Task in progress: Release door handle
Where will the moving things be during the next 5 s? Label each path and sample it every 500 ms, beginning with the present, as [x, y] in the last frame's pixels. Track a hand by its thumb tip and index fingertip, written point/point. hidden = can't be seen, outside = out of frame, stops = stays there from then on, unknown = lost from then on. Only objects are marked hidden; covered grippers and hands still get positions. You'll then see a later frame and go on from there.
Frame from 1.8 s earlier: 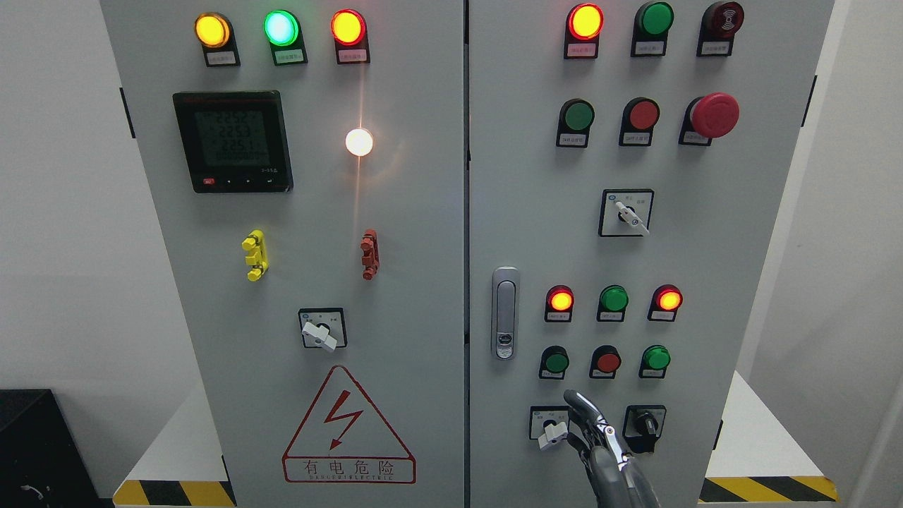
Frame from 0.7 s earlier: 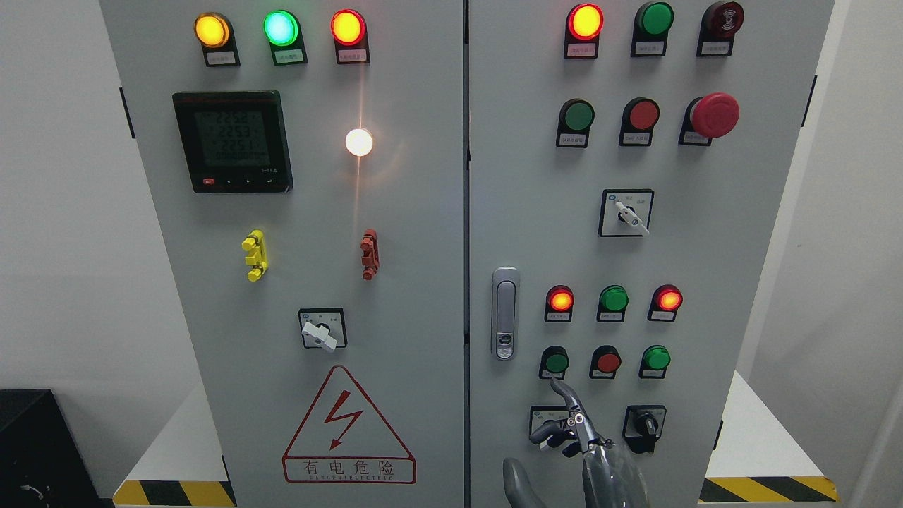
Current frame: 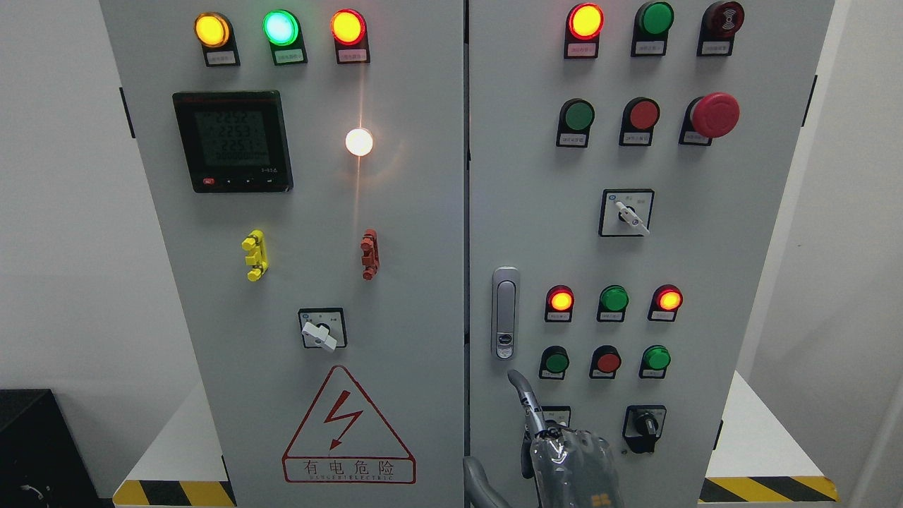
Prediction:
right robot hand: [468, 459]/[512, 373] [454, 450]/[490, 363] [459, 429]/[494, 348] [465, 420]/[499, 342] [470, 415]/[502, 340] [474, 414]/[504, 339] stops

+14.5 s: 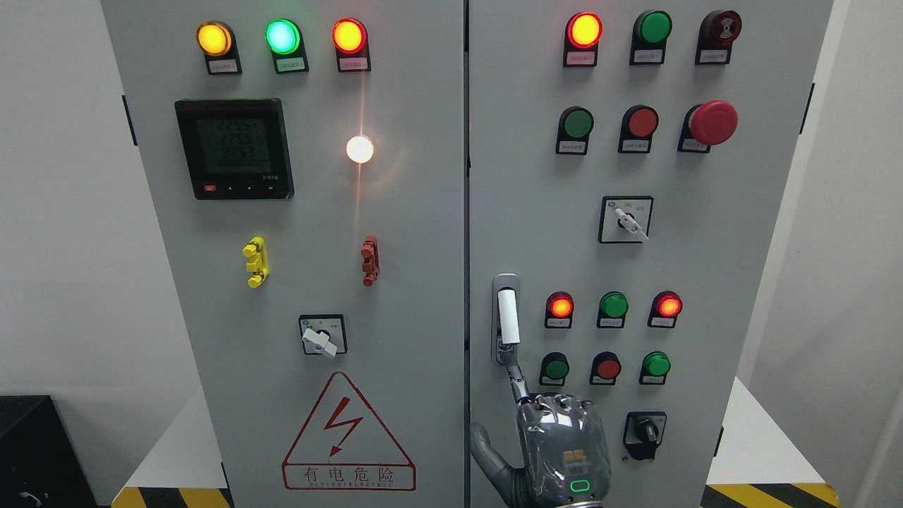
right robot hand: [476, 425]/[508, 356] [479, 419]/[508, 362] [482, 414]/[509, 374] [486, 407]/[517, 403] [484, 401]/[525, 415] [482, 391]/[526, 409] [480, 378]/[524, 395] [478, 366]/[523, 383] [479, 359]/[524, 376] [481, 353]/[526, 371] [484, 346]/[528, 366]

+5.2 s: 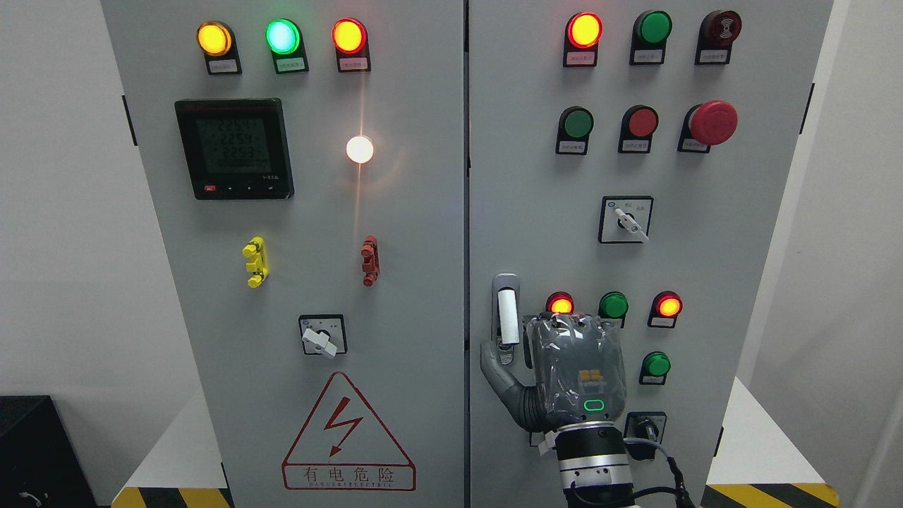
right robot hand: [485, 343]/[529, 363] [488, 337]/[531, 358] [491, 336]/[533, 357] [492, 335]/[533, 357] [492, 334]/[533, 357] [494, 334]/[534, 357] [496, 334]/[536, 357] [499, 333]/[539, 357] stops

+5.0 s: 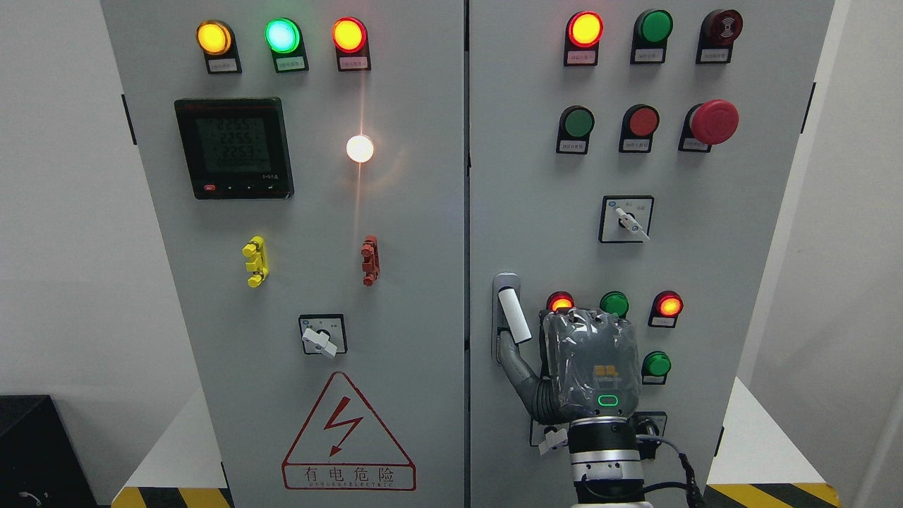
right robot hand: [504, 332]/[543, 358] [506, 332]/[546, 357] [509, 332]/[548, 357] [512, 333]/[551, 357] [513, 333]/[553, 356] [515, 332]/[555, 354] [517, 329]/[558, 353] [520, 327]/[561, 350] stops

